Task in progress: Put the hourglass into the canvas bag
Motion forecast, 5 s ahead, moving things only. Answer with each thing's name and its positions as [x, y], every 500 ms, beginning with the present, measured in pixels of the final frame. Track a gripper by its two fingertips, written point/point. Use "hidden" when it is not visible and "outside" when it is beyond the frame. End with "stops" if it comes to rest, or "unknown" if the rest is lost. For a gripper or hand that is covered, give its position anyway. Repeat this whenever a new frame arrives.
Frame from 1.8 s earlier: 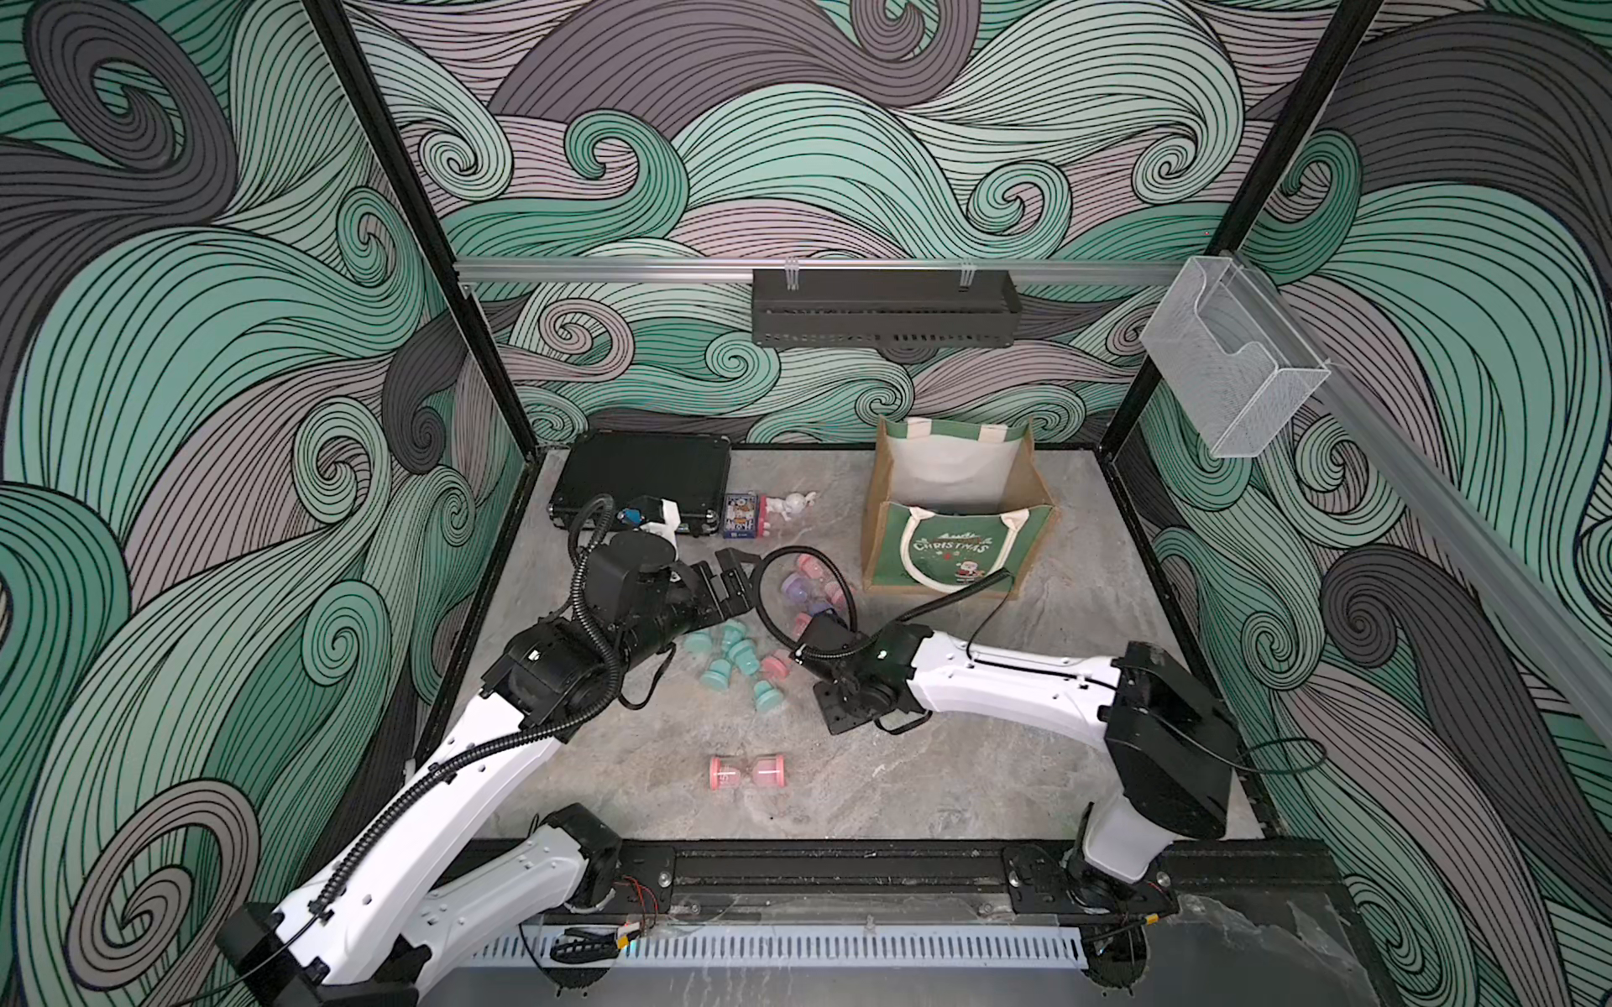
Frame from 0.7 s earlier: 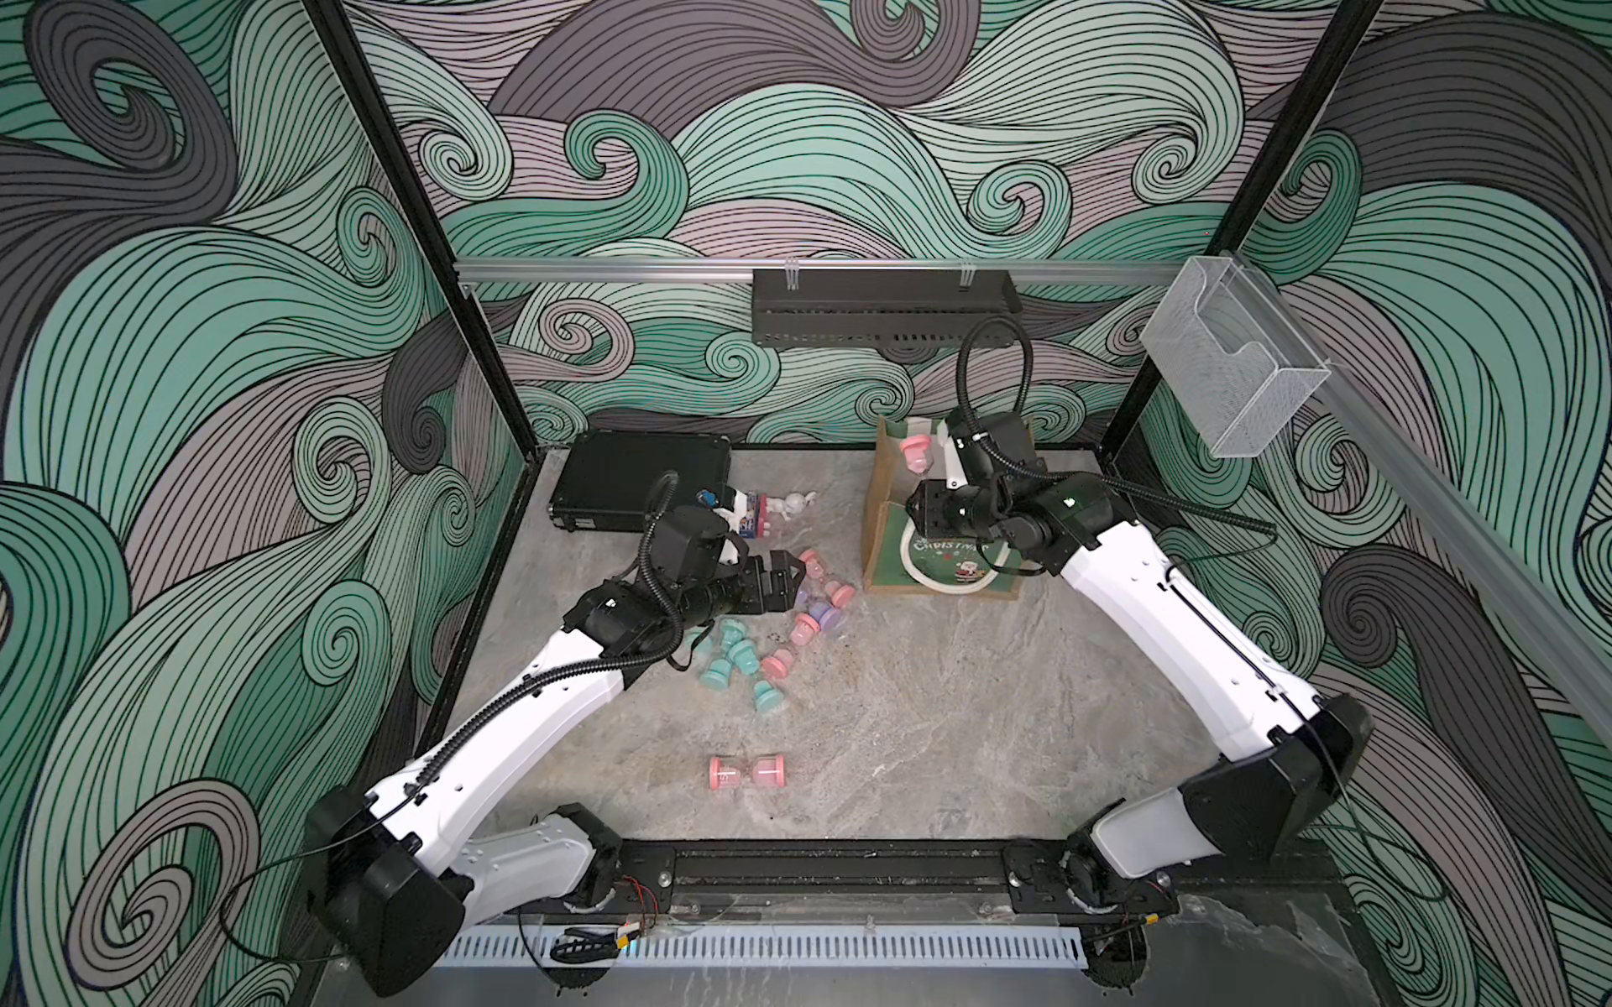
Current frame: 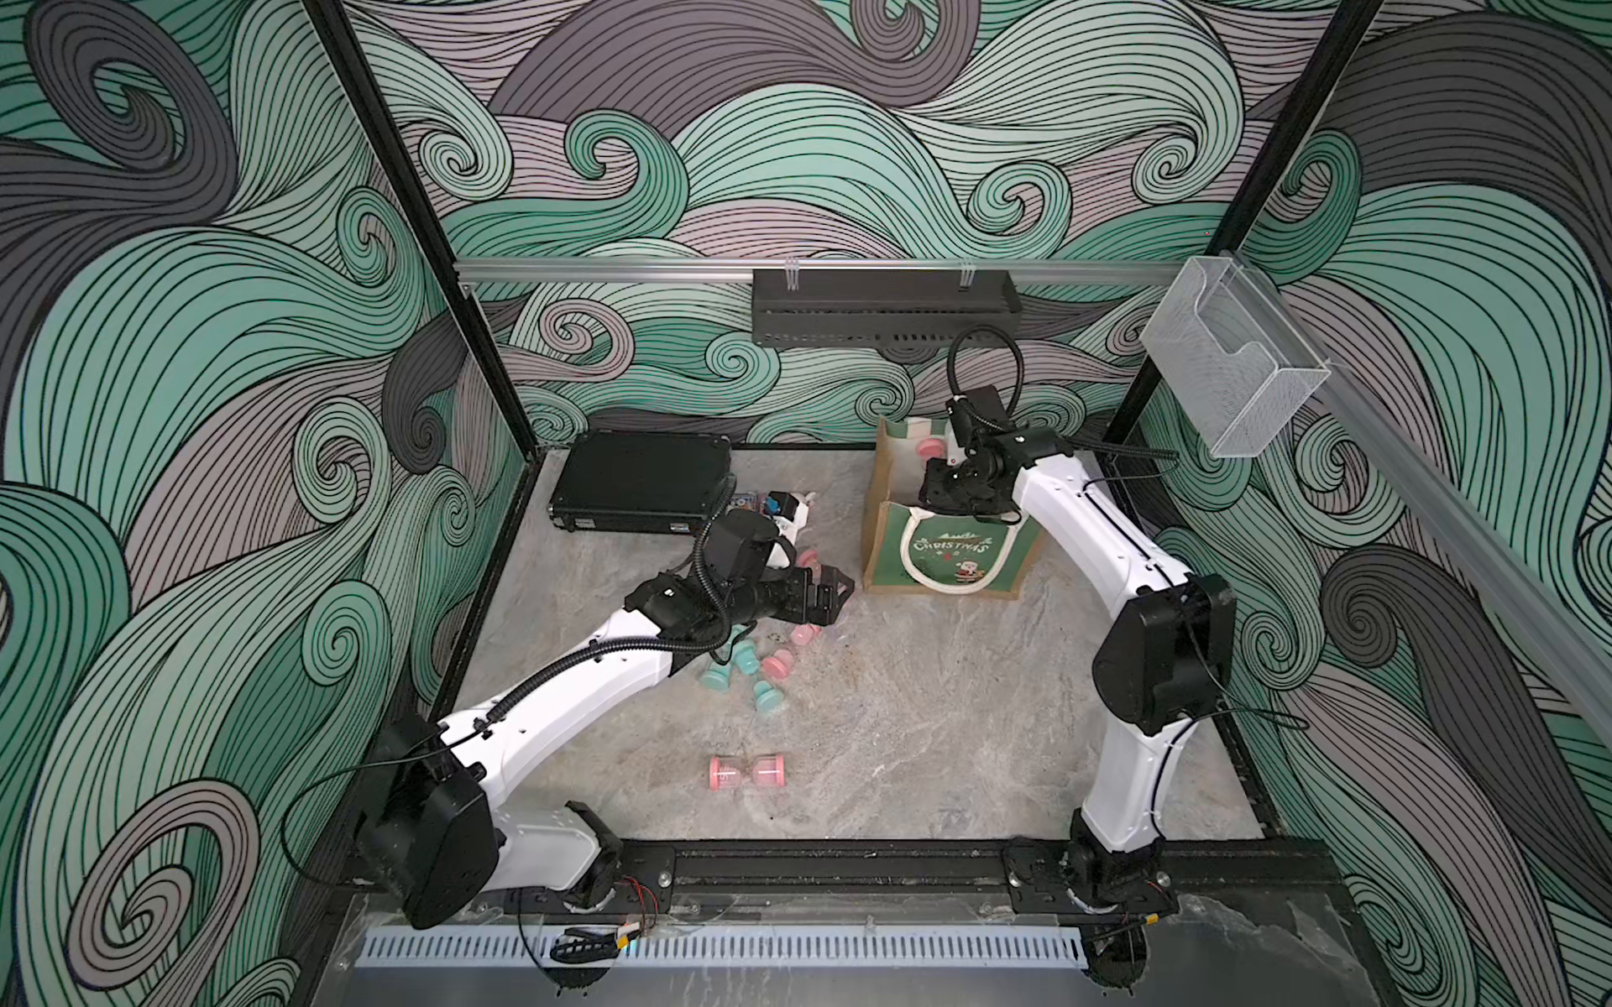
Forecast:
pink hourglass: [934, 466] [931, 481] [919, 496] hidden hidden [912, 501] stops
robot's left gripper: [793, 575]/[851, 587] [795, 570]/[854, 583] [796, 567]/[855, 579] [790, 559]/[849, 572] [751, 573]/[815, 582] [702, 615]/[769, 617] [680, 625]/[749, 623] stops
robot's right gripper: [925, 496]/[950, 499] [923, 516]/[947, 518] [923, 499]/[959, 502] [931, 460]/[984, 468] [872, 550]/[938, 545] [820, 610]/[882, 602] [802, 631]/[862, 624] [786, 626]/[842, 628] [785, 630]/[824, 636] stops

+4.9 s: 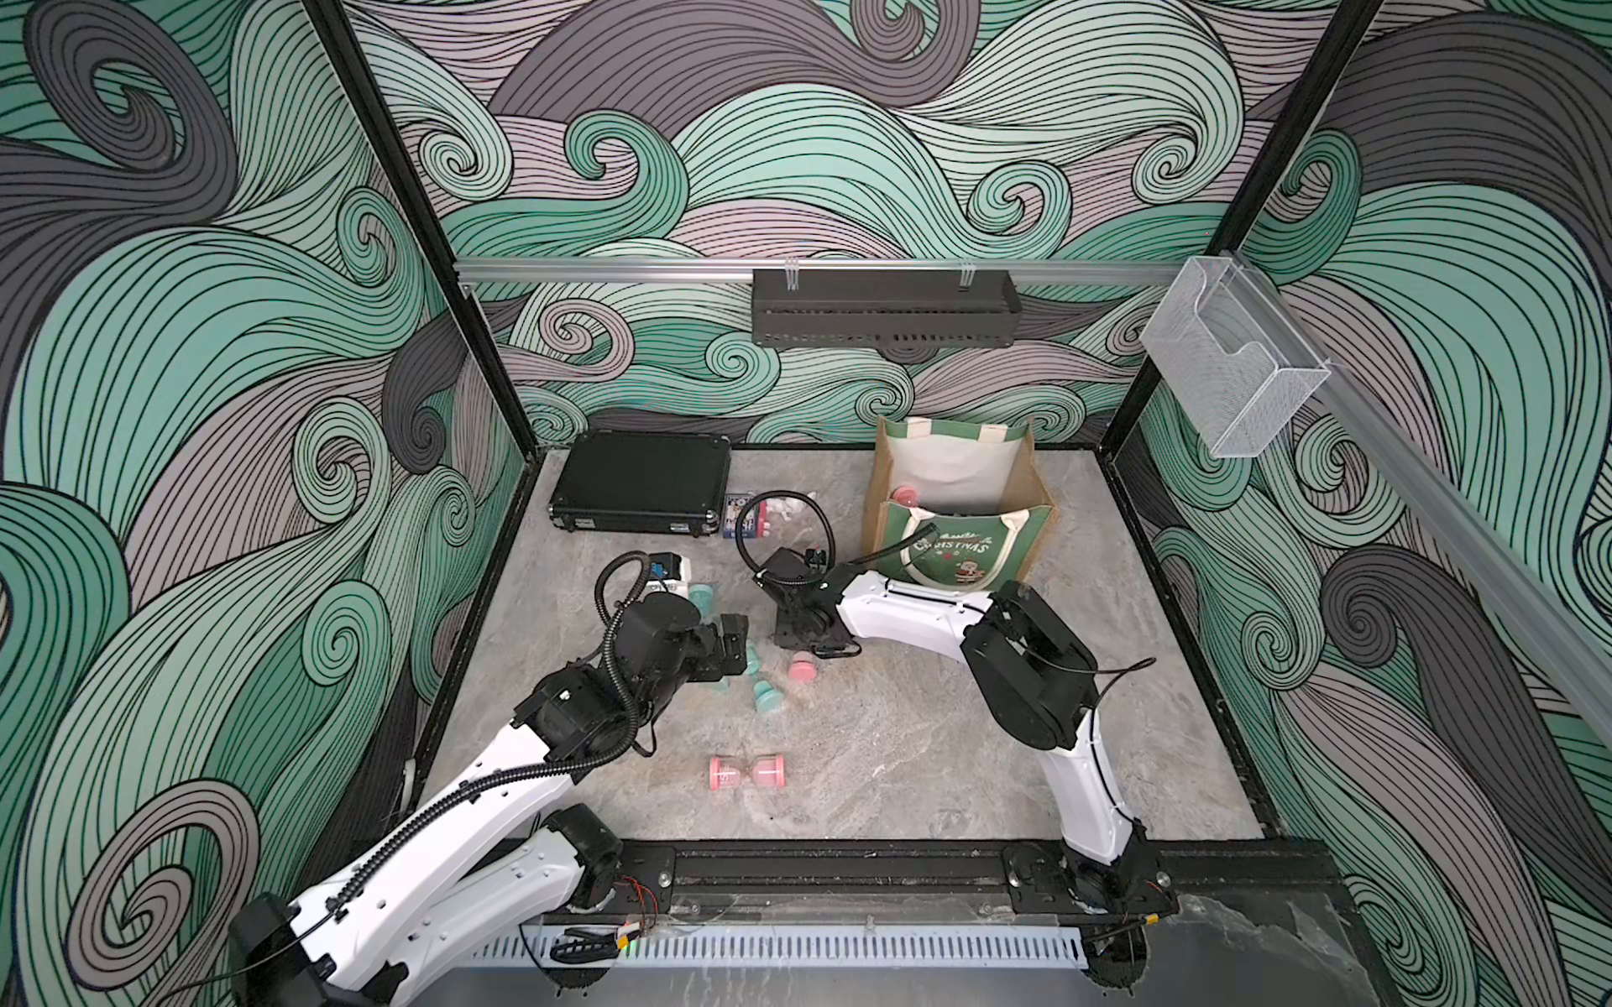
pink hourglass: [801, 652] [809, 637] [848, 577] [916, 501] [955, 461] hidden [957, 503] hidden hidden hidden hidden
robot's left gripper: [677, 625]/[745, 622] [676, 621]/[745, 617] [684, 600]/[753, 599] [719, 584]/[786, 588] [751, 570]/[816, 577] [758, 569]/[822, 575] [754, 567]/[819, 572] [743, 560]/[809, 564] [705, 585]/[773, 587] [678, 613]/[747, 611] [667, 620]/[736, 616]
robot's right gripper: [792, 634]/[813, 636] [795, 616]/[818, 616] [818, 556]/[842, 556] [897, 475]/[921, 477] [944, 438]/[966, 444] [950, 485]/[971, 491] [954, 476]/[989, 485] [948, 433]/[1000, 447] [834, 525]/[889, 514] [801, 599]/[845, 580] [804, 610]/[843, 589]

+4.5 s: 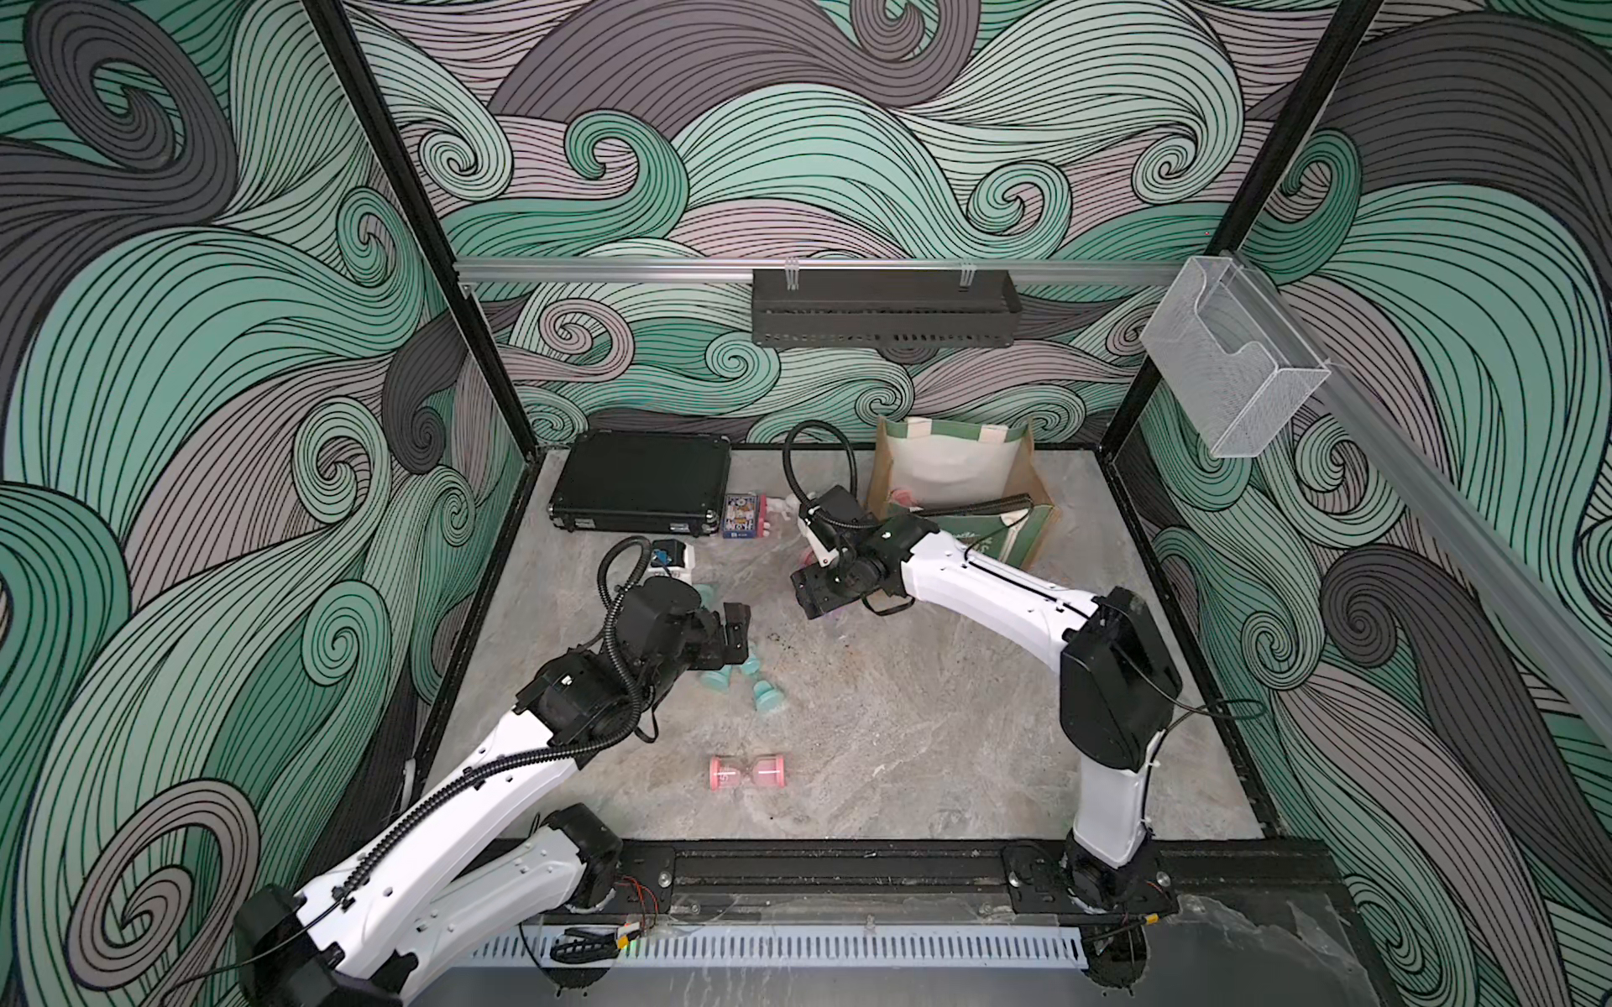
robot's left gripper: [678, 613]/[747, 611] [667, 620]/[736, 616] [666, 619]/[735, 614] [667, 619]/[736, 613] [671, 618]/[740, 613] [670, 617]/[739, 611] [682, 586]/[750, 582] [730, 569]/[796, 573] [752, 569]/[815, 574] stops
robot's right gripper: [801, 599]/[845, 580] [804, 610]/[843, 589] [800, 616]/[831, 597] [803, 624]/[830, 607] [806, 623]/[828, 610] [806, 610]/[827, 597] [816, 545]/[842, 534] [921, 491]/[950, 490] [934, 490]/[960, 493] [937, 523]/[962, 526] [936, 506]/[973, 511]

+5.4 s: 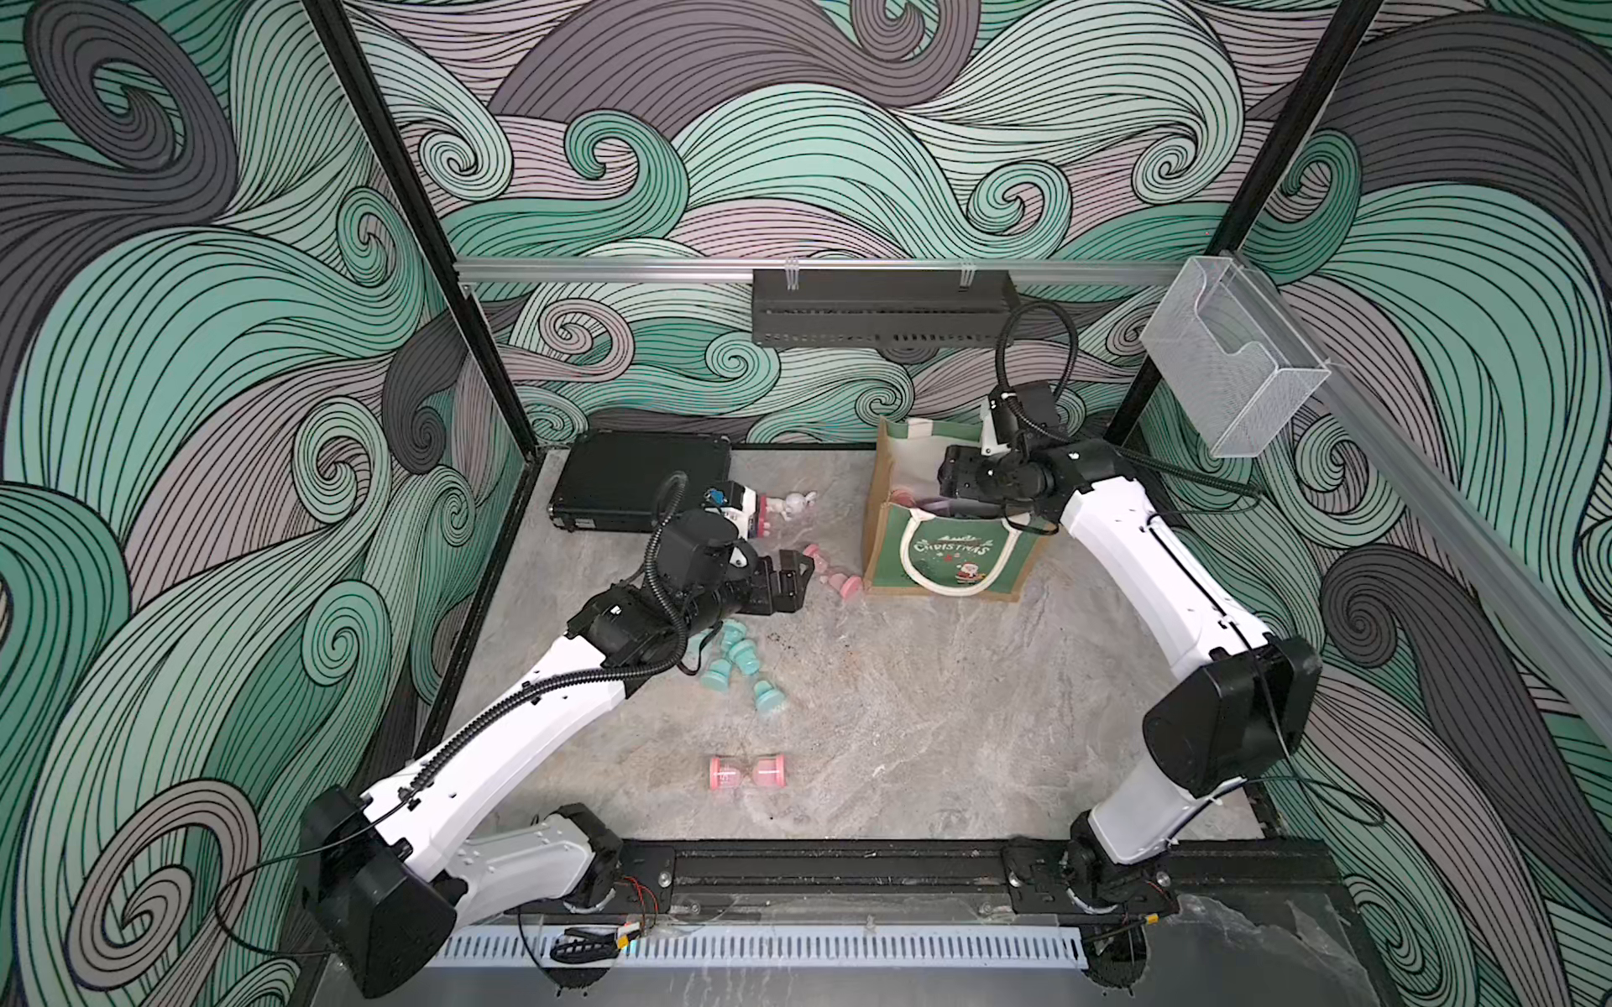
pink hourglass: [831, 571] [831, 571] [831, 571] [831, 571] hidden hidden hidden [809, 526] [844, 479] [920, 452] [943, 456]
robot's left gripper: [746, 562]/[810, 564] [722, 562]/[788, 563] [690, 590]/[758, 588] [673, 609]/[742, 603] [667, 611]/[736, 604] [669, 612]/[738, 605] [673, 610]/[742, 604] [673, 600]/[743, 596] [697, 576]/[766, 579] [738, 562]/[803, 572] [764, 560]/[826, 570]
robot's right gripper: [941, 474]/[989, 481] [862, 501]/[914, 491] [809, 569]/[855, 549] [806, 578]/[849, 555] [807, 598]/[844, 578] [810, 610]/[839, 596] [812, 609]/[834, 599] [801, 564]/[825, 555] [828, 519]/[854, 510] [922, 482]/[949, 483] [916, 490]/[941, 493]

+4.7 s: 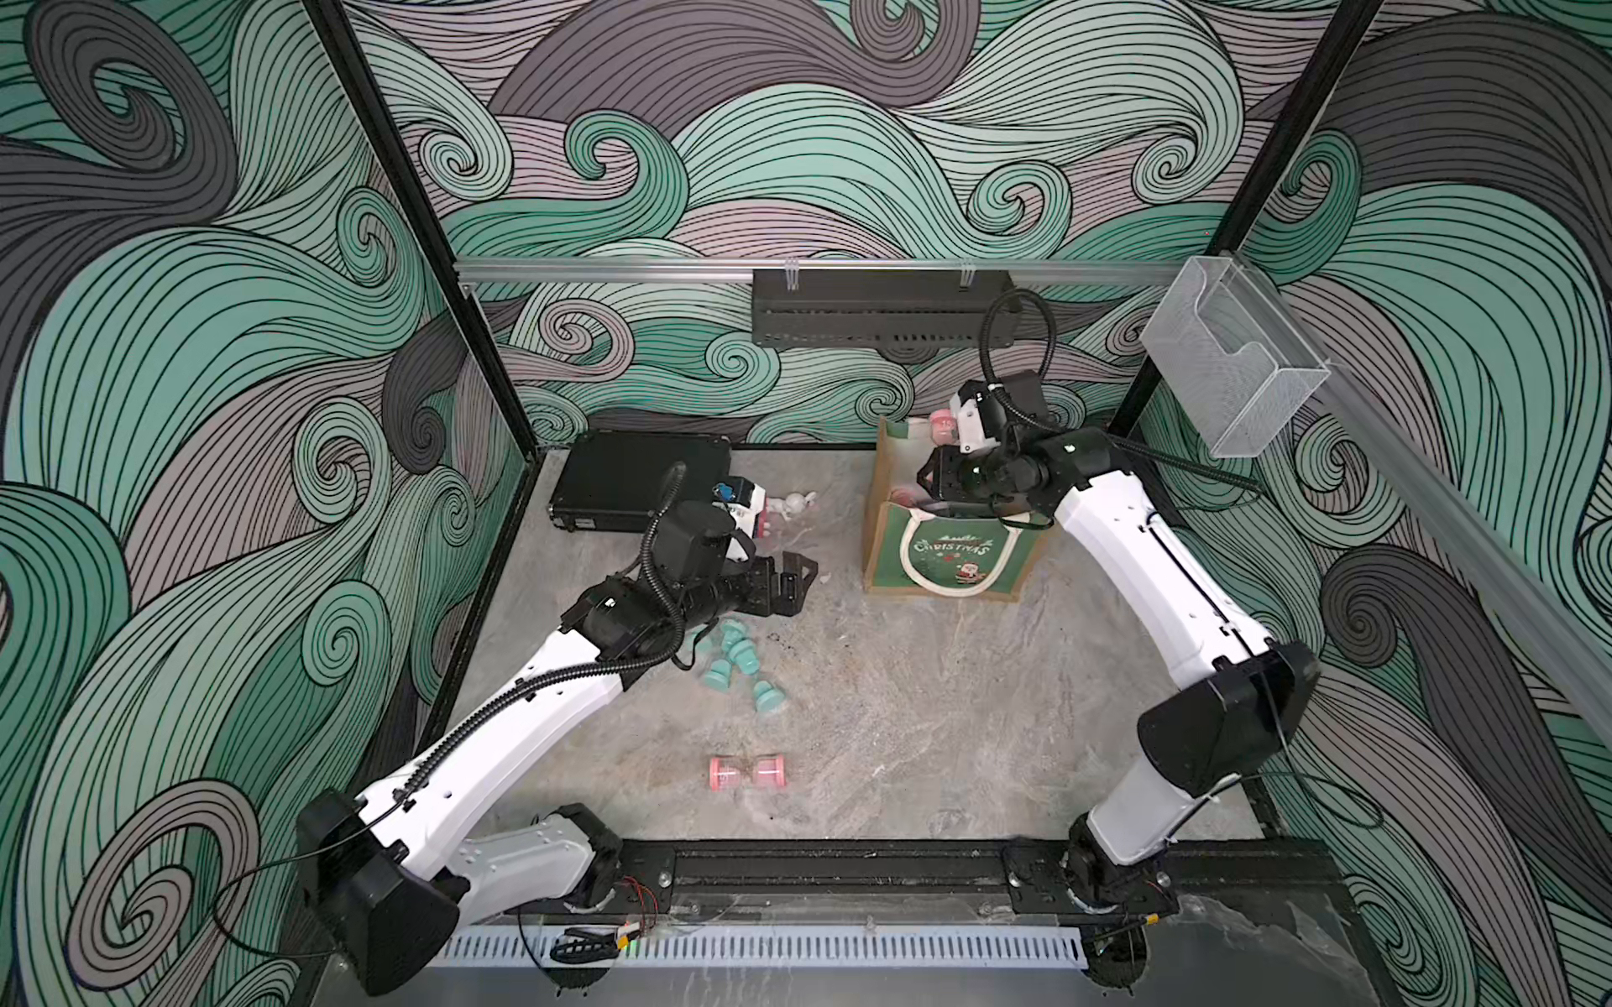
pink hourglass: [947, 443] [941, 462] [934, 483] [922, 494] hidden hidden [919, 496] stops
teal hourglass: [758, 680] [758, 680] [758, 680] [758, 680] [758, 680] [758, 680] [758, 680] [758, 680] [758, 680] [759, 671] [779, 620]
robot's left gripper: [750, 558]/[814, 568] [765, 560]/[827, 569] [759, 556]/[822, 564] [753, 553]/[817, 560] [710, 562]/[779, 564] [660, 614]/[731, 607] [639, 631]/[710, 616] stops
robot's right gripper: [923, 479]/[949, 481] [918, 496]/[943, 499] [919, 512]/[945, 515] [925, 465]/[971, 471] [870, 517]/[925, 509] [798, 652]/[847, 624] [763, 695]/[802, 668] [750, 703]/[781, 681] [754, 710]/[780, 691] [759, 705]/[780, 690] [769, 660]/[791, 646]

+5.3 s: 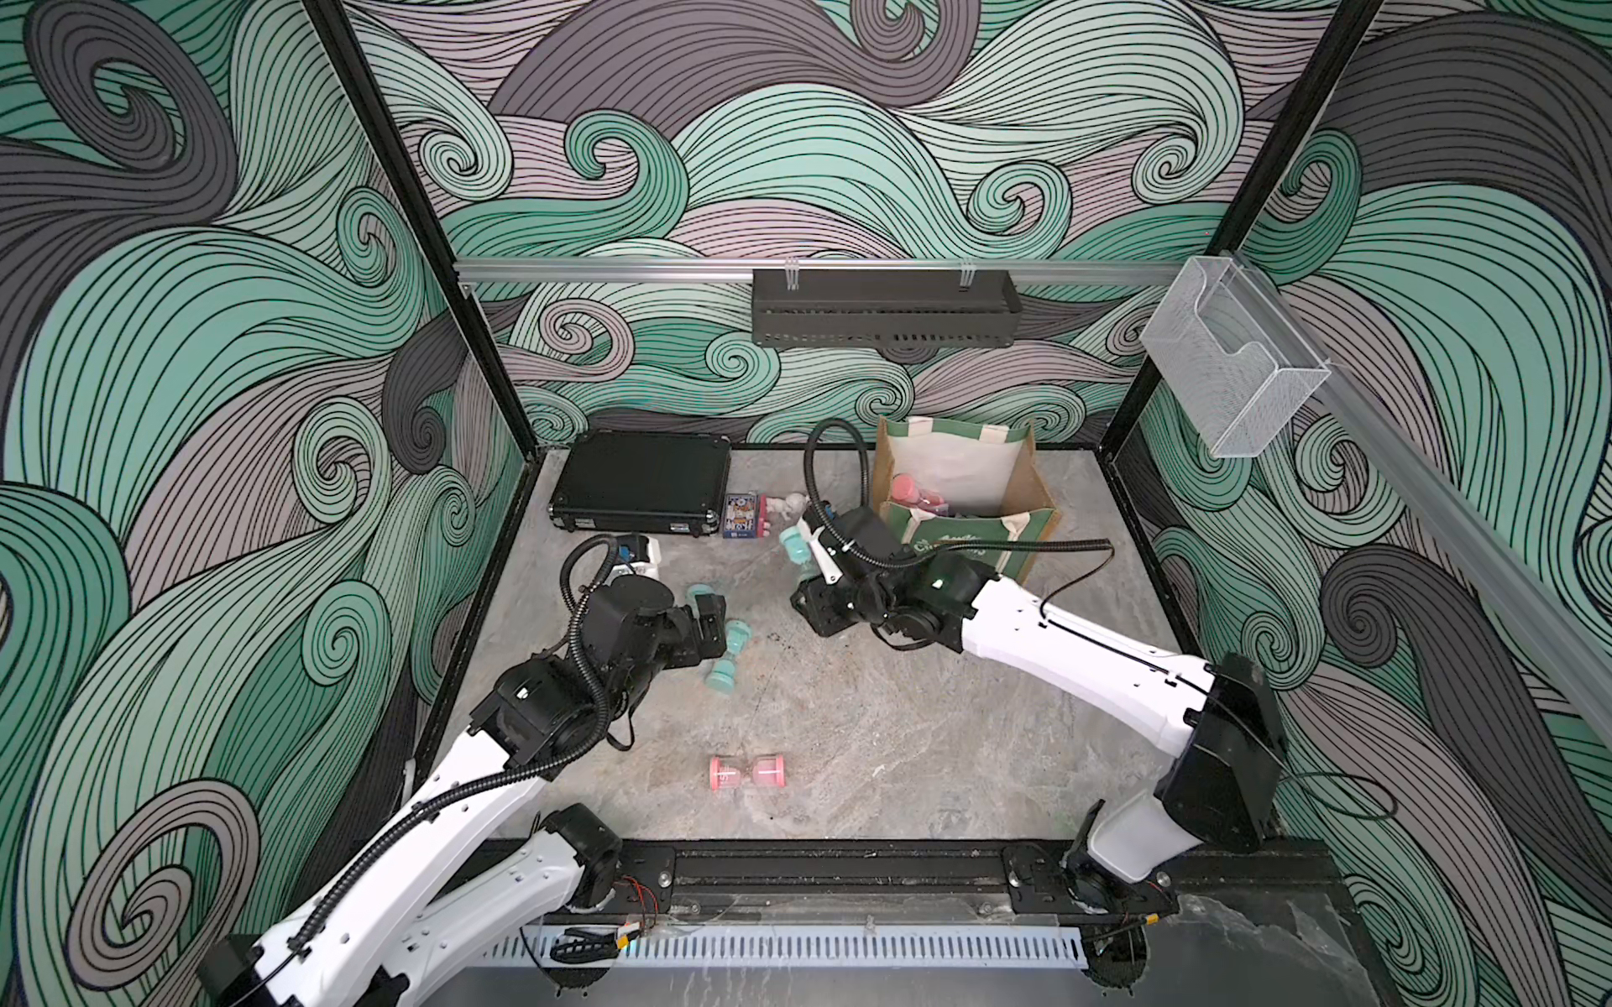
teal hourglass: [806, 564] [912, 466] [947, 463] hidden hidden hidden hidden [942, 493] stops
robot's left gripper: [651, 612]/[722, 602] [698, 590]/[767, 590] [734, 585]/[798, 589] [745, 582]/[808, 587] [746, 578]/[810, 582] [739, 572]/[804, 576] [703, 582]/[771, 585] [668, 611]/[738, 607] [644, 634]/[715, 623] stops
robot's right gripper: [797, 600]/[822, 590] [889, 498]/[916, 497] [926, 495]/[952, 498] [933, 513]/[957, 518] [930, 502]/[969, 509] [928, 466]/[979, 475] [860, 556]/[915, 534] [805, 704]/[838, 652] [769, 789]/[782, 723] [768, 796]/[773, 744] [768, 784]/[772, 747]

